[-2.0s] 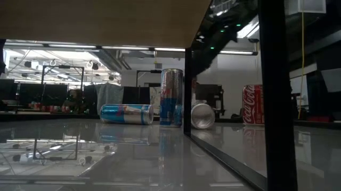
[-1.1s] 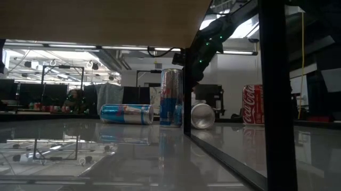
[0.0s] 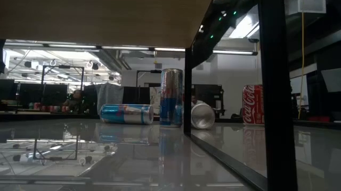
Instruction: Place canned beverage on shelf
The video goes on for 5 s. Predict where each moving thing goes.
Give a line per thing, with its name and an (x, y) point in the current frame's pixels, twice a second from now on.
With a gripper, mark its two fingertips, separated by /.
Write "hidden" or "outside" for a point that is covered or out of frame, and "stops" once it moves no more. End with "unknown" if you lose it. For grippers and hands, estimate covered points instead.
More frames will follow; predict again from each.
left gripper: outside outside (177, 70)/(189, 63) (175, 78)/(188, 72) (173, 85)/(188, 79) (170, 90)/(187, 85) (169, 94)/(187, 89) (167, 96)/(187, 91) (165, 96)/(188, 93) stops
right gripper: (178, 73)/(186, 72) (210, 44)/(215, 42) (225, 31)/(228, 31) stops

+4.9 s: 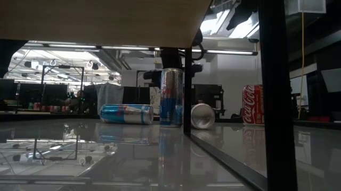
left gripper: (164, 96)/(188, 93) (165, 96)/(189, 93) (166, 96)/(190, 93) (167, 97)/(190, 93) (168, 96)/(194, 94) (169, 95)/(196, 93) (172, 89)/(198, 86) (177, 80)/(199, 77) (183, 76)/(197, 72) (179, 85)/(192, 81) (178, 88)/(193, 85)

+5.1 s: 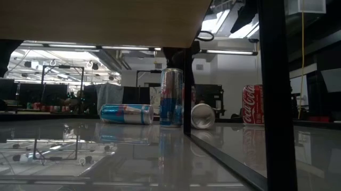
silver Diet Coke can: (185, 103) (185, 103) (185, 103) (185, 103) (185, 103) (185, 102) (185, 103) (185, 103) (184, 91) (175, 57) hidden
left gripper: (178, 89)/(193, 85) (185, 81)/(197, 79) (181, 83)/(191, 81) (178, 85)/(189, 83) (176, 89)/(189, 86) (175, 90)/(189, 88) (175, 92)/(190, 90) (176, 92)/(190, 90) (173, 81)/(189, 78) (163, 48)/(184, 45) outside

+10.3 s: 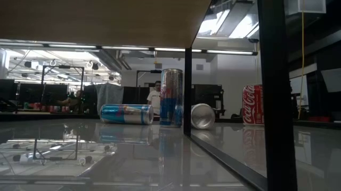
left gripper: outside outside outside outside outside outside outside outside outside (149, 53)/(159, 42) (144, 77)/(157, 69)
right gripper: outside outside outside outside outside (200, 34)/(203, 36) (195, 38)/(198, 40) (190, 43)/(193, 44) (186, 45)/(198, 57) (182, 47)/(204, 73) (183, 47)/(207, 79)

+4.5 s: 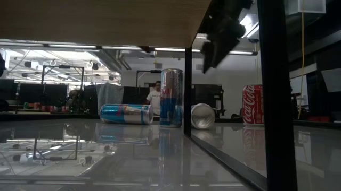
left gripper: (149, 53)/(159, 42) (144, 77)/(157, 69) (149, 84)/(163, 75) (150, 88)/(163, 79) (150, 92)/(164, 82) (150, 95)/(164, 84) (148, 95)/(162, 83) (147, 84)/(160, 70) (158, 64)/(167, 53) (173, 59)/(177, 55) (177, 70)/(183, 62)
right gripper: (182, 47)/(204, 73) (183, 47)/(207, 79) (169, 48)/(188, 76) (169, 50)/(187, 78) (168, 52)/(185, 80) (168, 53)/(184, 81) (168, 55)/(184, 82) (169, 52)/(186, 80) (173, 43)/(191, 71) (176, 37)/(194, 64) (176, 37)/(194, 64)

